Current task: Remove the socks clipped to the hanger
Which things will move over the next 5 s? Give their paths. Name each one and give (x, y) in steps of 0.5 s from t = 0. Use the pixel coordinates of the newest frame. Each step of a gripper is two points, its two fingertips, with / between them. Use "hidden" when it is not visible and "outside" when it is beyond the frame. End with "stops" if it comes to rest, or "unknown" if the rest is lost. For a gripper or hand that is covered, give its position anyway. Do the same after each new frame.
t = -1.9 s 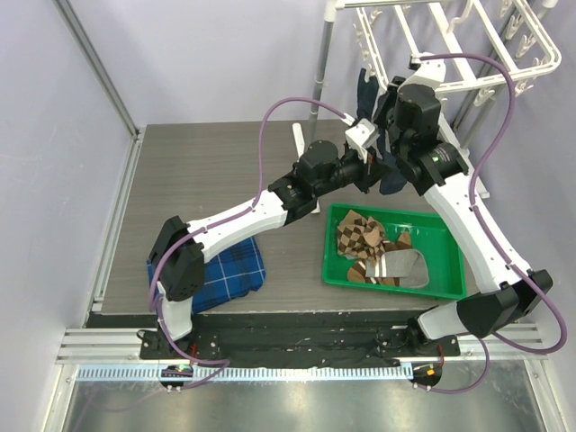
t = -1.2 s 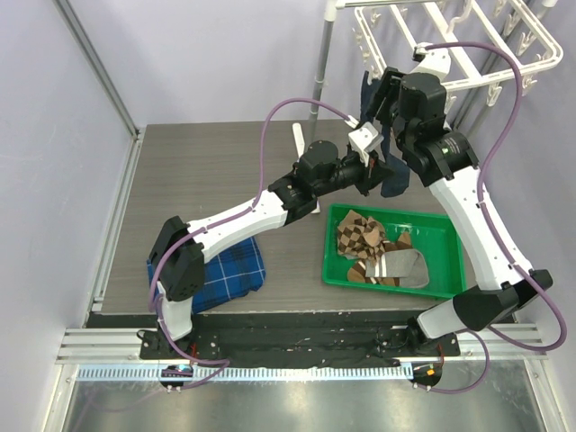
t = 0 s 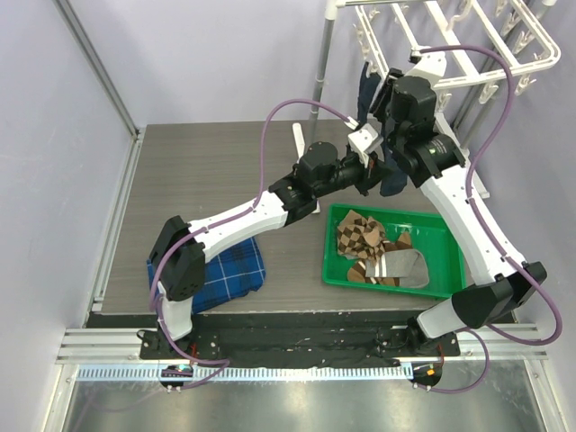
navy sock: (392, 154) (392, 150) (392, 148) (390, 151) (390, 154) (391, 157) (386, 173) (381, 200) (376, 259) (370, 255) (368, 249)
navy sock: (367, 96) (373, 99) (374, 99) (375, 104) (370, 95) (369, 93) (368, 92) (368, 93) (370, 101) (367, 109) (374, 99)
robot's left gripper: (393, 170)/(393, 170) (394, 168)/(394, 168) (392, 170)/(392, 170) (391, 173)/(392, 173) (393, 172)/(393, 172) (394, 172)/(394, 172) (387, 178)/(387, 178) (385, 178)/(385, 178) (378, 247)/(378, 247) (368, 229)/(387, 250) (358, 151)/(388, 171)
robot's right gripper: (383, 93)/(397, 97) (391, 89)/(395, 90) (393, 87)/(413, 94) (387, 95)/(409, 102) (379, 94)/(403, 101) (383, 91)/(396, 96) (390, 86)/(396, 88) (393, 85)/(401, 88) (389, 86)/(397, 89) (393, 85)/(401, 87) (398, 83)/(406, 86)

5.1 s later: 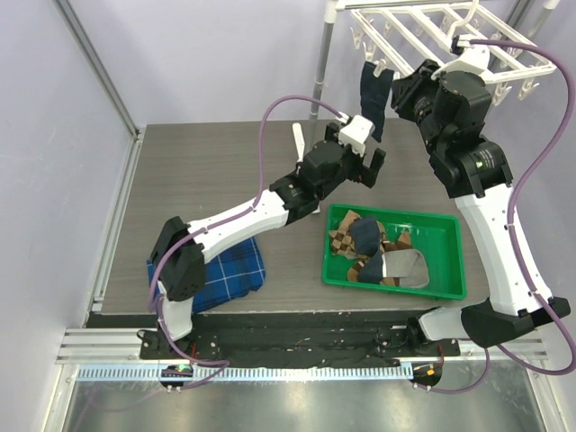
navy sock: (375, 97) (374, 104) (375, 106) (372, 129) (375, 136) (384, 146) (385, 147) (388, 148) (387, 142) (385, 136) (379, 135)
robot's left gripper: (352, 142)/(382, 160) (359, 133)/(387, 151) (377, 132)/(381, 134) (370, 143)/(370, 143) (376, 145)/(376, 145) (386, 156)/(386, 156) (388, 159)/(388, 159) (391, 158)/(391, 158) (394, 161)/(394, 161) (376, 136)/(396, 143) (356, 80)/(379, 82)
robot's right gripper: (398, 84)/(406, 86) (395, 87)/(403, 89) (394, 91)/(401, 94) (398, 100)/(424, 109) (408, 57)/(429, 64) (392, 110)/(410, 114) (401, 147)/(421, 149) (375, 189)/(403, 178) (380, 175)/(395, 168) (392, 165)/(392, 165) (386, 166)/(386, 166)

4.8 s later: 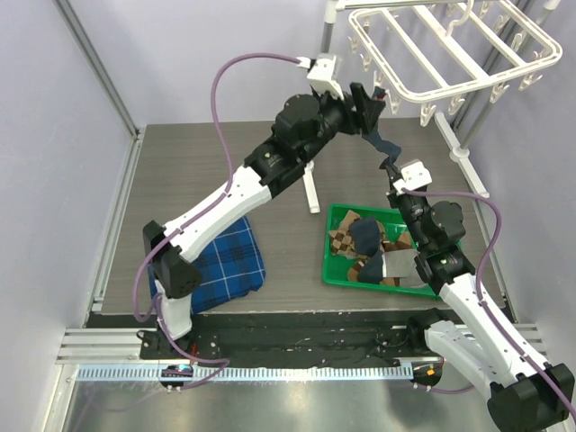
navy sock: (381, 135) (377, 136) (374, 137) (374, 139) (370, 193) (384, 188) (394, 218) (393, 240) (400, 247) stops
robot's left gripper: (360, 97)/(384, 101) (361, 89)/(381, 92) (372, 78)/(391, 83) (383, 79)/(391, 81) (385, 76)/(392, 78) (351, 98)/(382, 109) (299, 130)/(332, 142) (259, 177)/(291, 190) (242, 193)/(274, 208) (244, 197)/(274, 215) (238, 195)/(268, 212)
robot's right gripper: (389, 165)/(389, 165) (384, 166)/(384, 166) (380, 170)/(380, 170) (379, 171)/(379, 171) (378, 174)/(378, 174) (396, 167)/(396, 167) (402, 198)/(402, 198) (397, 247)/(408, 254) (408, 225)/(437, 245) (393, 187)/(423, 197) (386, 195)/(413, 199)

